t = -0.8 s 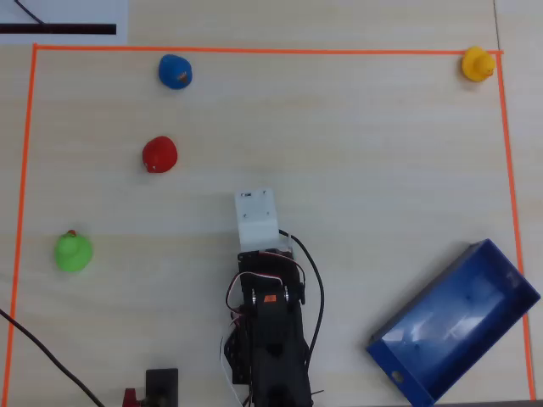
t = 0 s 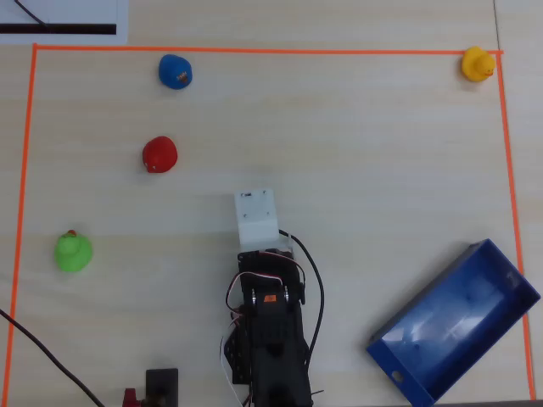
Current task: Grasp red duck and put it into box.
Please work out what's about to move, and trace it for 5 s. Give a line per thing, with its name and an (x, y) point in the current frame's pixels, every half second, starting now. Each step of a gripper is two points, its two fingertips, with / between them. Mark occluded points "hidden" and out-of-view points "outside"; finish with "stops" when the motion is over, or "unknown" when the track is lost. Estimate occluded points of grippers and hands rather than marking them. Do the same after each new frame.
gripper: (265, 253)/(263, 254) (265, 253)/(263, 254) (265, 253)/(263, 254) (265, 253)/(263, 254) (262, 253)/(260, 254) (204, 179)/(191, 184) (162, 153)/(133, 162) (169, 143)/(140, 148) (179, 149)/(164, 151) (245, 110)/(235, 108) (497, 201)/(492, 191)

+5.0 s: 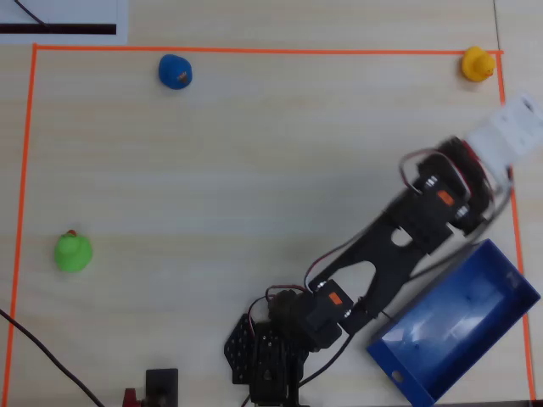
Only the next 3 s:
gripper: (497, 201)/(492, 191) (468, 319)/(466, 309) (469, 316)/(461, 295) (478, 300)/(466, 270) (317, 151)/(317, 151) (264, 245)/(264, 245) (266, 254)/(266, 254)

